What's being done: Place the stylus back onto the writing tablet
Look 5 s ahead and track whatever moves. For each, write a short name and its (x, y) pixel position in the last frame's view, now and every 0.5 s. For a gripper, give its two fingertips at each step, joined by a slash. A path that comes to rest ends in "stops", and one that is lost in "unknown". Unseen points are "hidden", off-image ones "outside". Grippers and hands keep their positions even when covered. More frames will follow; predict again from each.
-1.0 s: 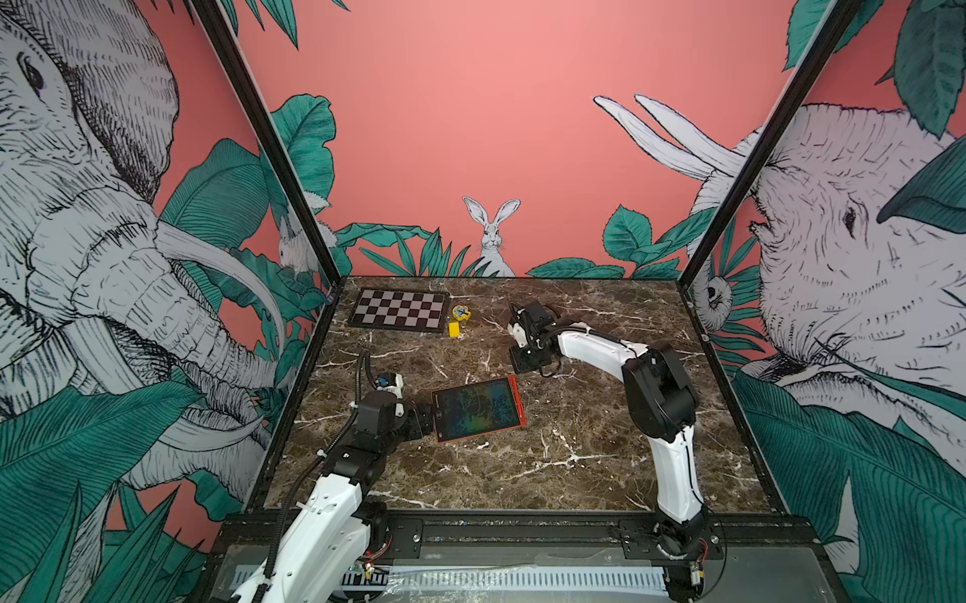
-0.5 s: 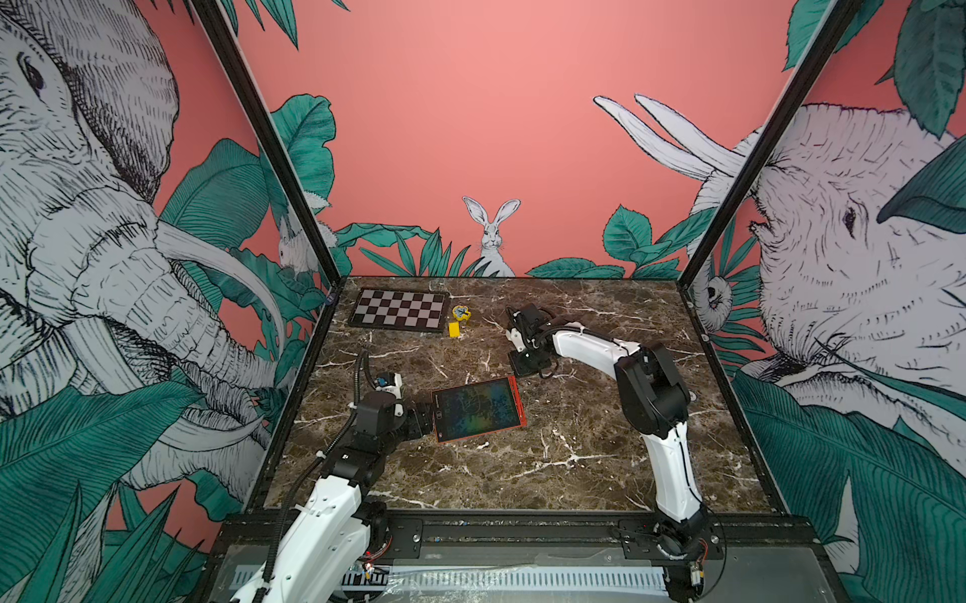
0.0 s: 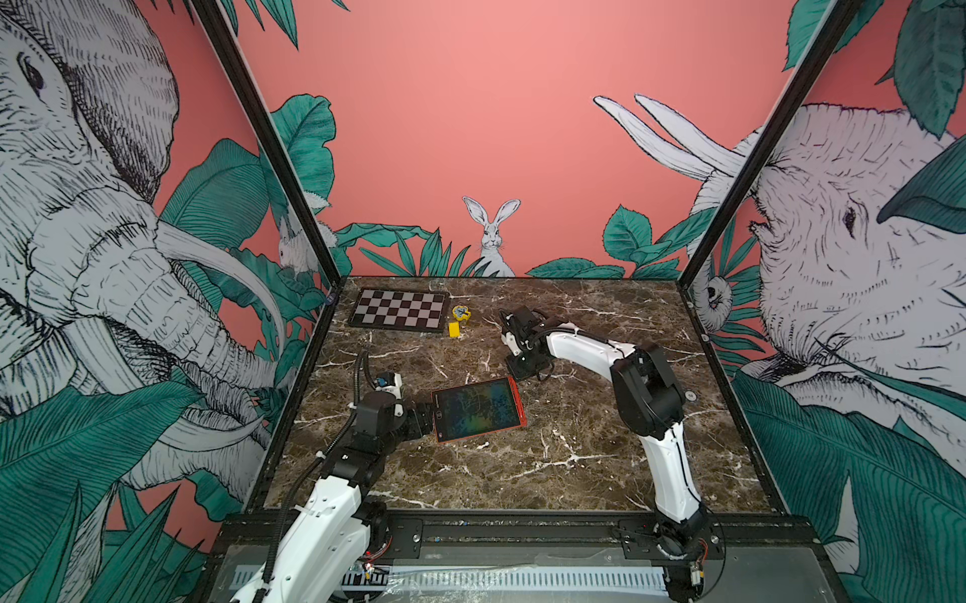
right gripper: (512, 375)/(518, 381) (512, 368)/(518, 374) (504, 370)/(510, 376) (506, 373)/(512, 379) (507, 376)/(513, 382) (509, 379)/(515, 385) (509, 385)/(515, 391) (508, 388)/(514, 394) (512, 380)/(518, 386) (518, 392)/(524, 398) (516, 403)/(522, 409)

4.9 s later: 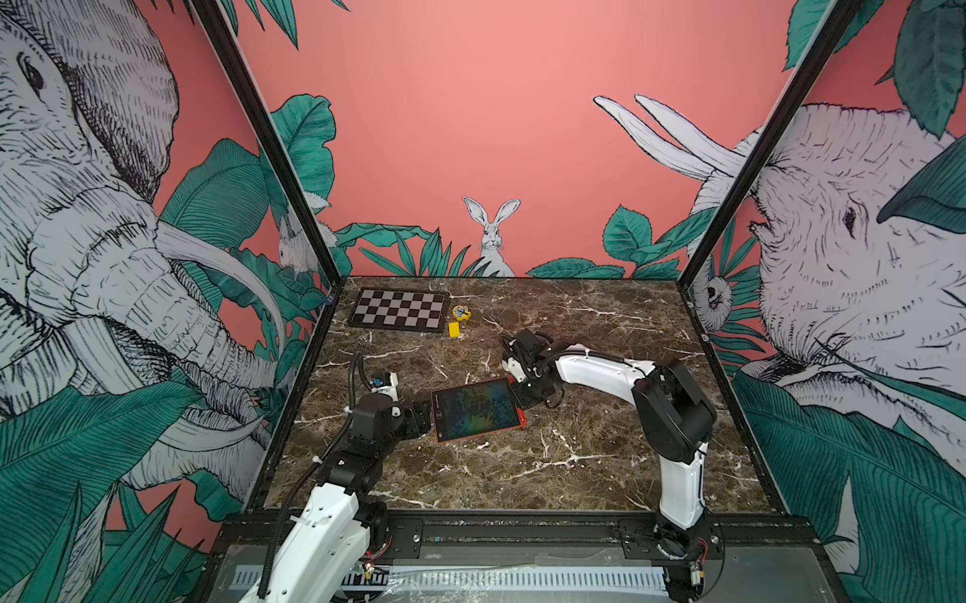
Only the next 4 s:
left gripper: (429, 404)/(433, 428) (424, 393)/(430, 418) (417, 374)/(424, 402) (392, 340)/(407, 376) (355, 362)/(389, 395) (357, 357)/(394, 380) (359, 352)/(399, 365) (371, 356)/(406, 363) (383, 362)/(411, 368)
right gripper: (516, 404)/(522, 410) (515, 399)/(521, 405) (523, 385)/(530, 395) (572, 355)/(583, 379) (633, 394)/(639, 408) (630, 384)/(636, 398) (626, 374)/(632, 387) stops

